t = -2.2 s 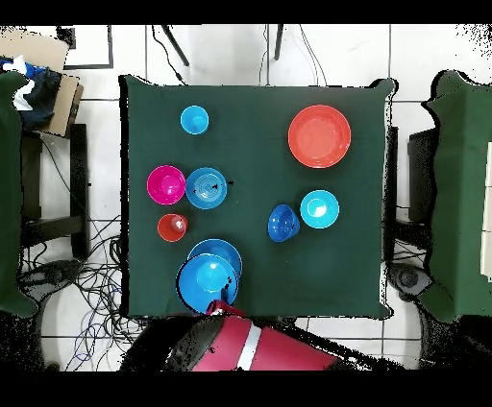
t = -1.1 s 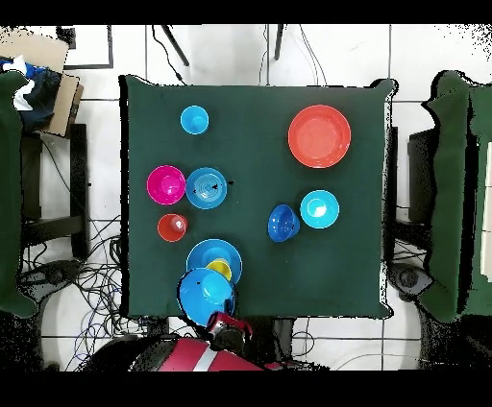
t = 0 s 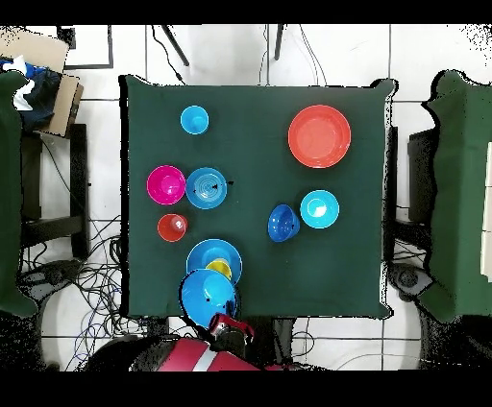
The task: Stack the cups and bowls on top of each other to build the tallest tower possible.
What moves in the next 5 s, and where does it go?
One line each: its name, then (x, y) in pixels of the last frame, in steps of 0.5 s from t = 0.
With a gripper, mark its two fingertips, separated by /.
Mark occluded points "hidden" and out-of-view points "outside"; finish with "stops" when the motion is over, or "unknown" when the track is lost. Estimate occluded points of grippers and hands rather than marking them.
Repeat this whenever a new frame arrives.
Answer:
gripper: (231, 302)/(231, 302) (231, 303)/(231, 303) (231, 303)/(231, 303) (231, 303)/(231, 303) (224, 299)/(237, 305) (224, 298)/(237, 304) (224, 298)/(237, 304) (226, 297)/(239, 303) (226, 297)/(240, 304) (215, 298)/(229, 306) (211, 296)/(225, 303)

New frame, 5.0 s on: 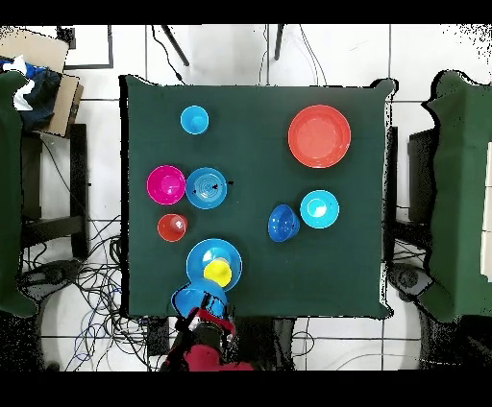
large blue bowl: (200, 301) (199, 312) stops
gripper: (211, 296)/(225, 303) (211, 296)/(225, 303) (211, 296)/(226, 303) (212, 295)/(226, 303) (213, 296)/(227, 303) (218, 294)/(231, 301) (221, 286)/(235, 293) (226, 284)/(239, 291) (247, 269)/(259, 279) (264, 249)/(276, 261) (267, 225)/(280, 235)

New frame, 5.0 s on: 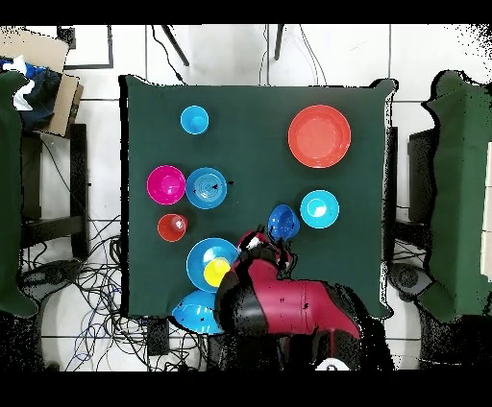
gripper: (267, 225)/(280, 235) (261, 215)/(275, 223) (264, 212)/(278, 221) (271, 206)/(285, 214) (273, 201)/(287, 208) (277, 200)/(291, 208) (279, 193)/(293, 201) (285, 178)/(299, 186) (288, 160)/(302, 169) (285, 149)/(300, 158) (284, 148)/(299, 156)

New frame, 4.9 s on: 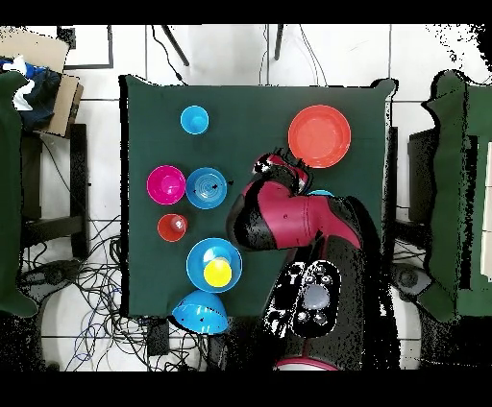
gripper: (284, 147)/(299, 156) (282, 149)/(297, 157) (284, 155)/(298, 163) (279, 160)/(293, 166) (279, 165)/(293, 171) (282, 167)/(296, 174) (295, 163)/(308, 169) (310, 161)/(324, 168) (309, 160)/(323, 167) (307, 161)/(321, 167) (303, 174)/(318, 181)

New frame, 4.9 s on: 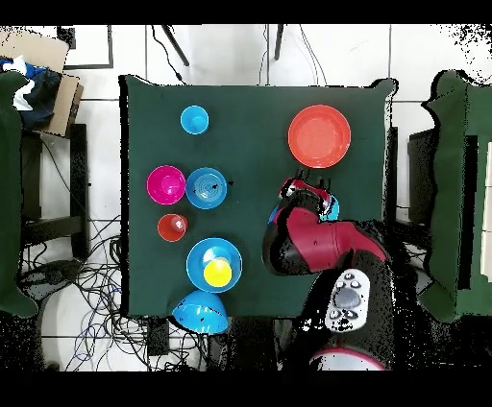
gripper: (305, 170)/(319, 176) (290, 188)/(305, 194) (287, 192)/(302, 199) (300, 196)/(315, 203) (301, 182)/(316, 190) (306, 166)/(319, 174) (304, 163)/(317, 169) (304, 161)/(317, 167) (305, 154)/(318, 160) (299, 146)/(312, 151) (299, 142)/(312, 148)

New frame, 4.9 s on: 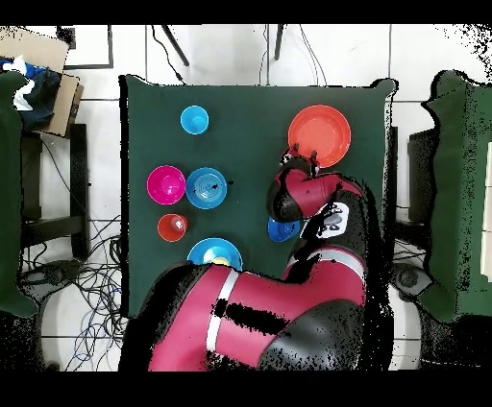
gripper: (299, 143)/(312, 149) (299, 142)/(312, 148) (304, 135)/(317, 142) (311, 124)/(324, 131) (308, 121)/(322, 127) (298, 120)/(311, 127) (291, 119)/(305, 126) (288, 118)/(302, 125) (285, 119)/(299, 127) (283, 128)/(297, 135) (286, 139)/(298, 146)

